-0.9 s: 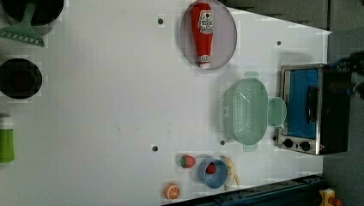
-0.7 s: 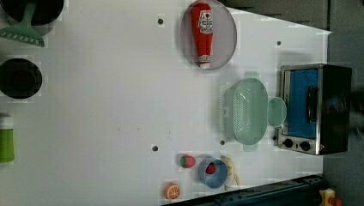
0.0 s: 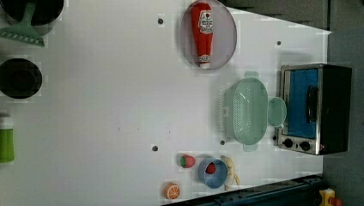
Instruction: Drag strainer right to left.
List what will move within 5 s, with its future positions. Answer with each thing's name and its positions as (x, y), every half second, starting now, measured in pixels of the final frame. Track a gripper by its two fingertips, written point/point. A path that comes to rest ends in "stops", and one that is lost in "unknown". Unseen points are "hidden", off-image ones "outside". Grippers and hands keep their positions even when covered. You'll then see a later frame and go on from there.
green oval strainer: (247, 112) (247, 112) (247, 112) (246, 112) (242, 115) (237, 116) (223, 113) (203, 111) (180, 112) (162, 113) (155, 112)
black two-finger gripper: outside (265, 108)/(279, 133) (246, 97)/(253, 121) (236, 96)/(238, 120) (228, 101)/(231, 123) (223, 102)/(225, 126) (206, 100)/(207, 126) (182, 97)/(185, 125) (158, 97)/(162, 125) (141, 98)/(145, 126) (131, 95)/(134, 124)

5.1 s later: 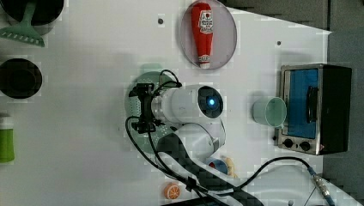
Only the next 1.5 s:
green oval strainer: (154, 112) (139, 107) (143, 112) (143, 112)
black two-finger gripper: (129, 94)/(132, 123) (115, 98)/(120, 127) (136, 106)/(147, 134) (209, 69)/(223, 101)

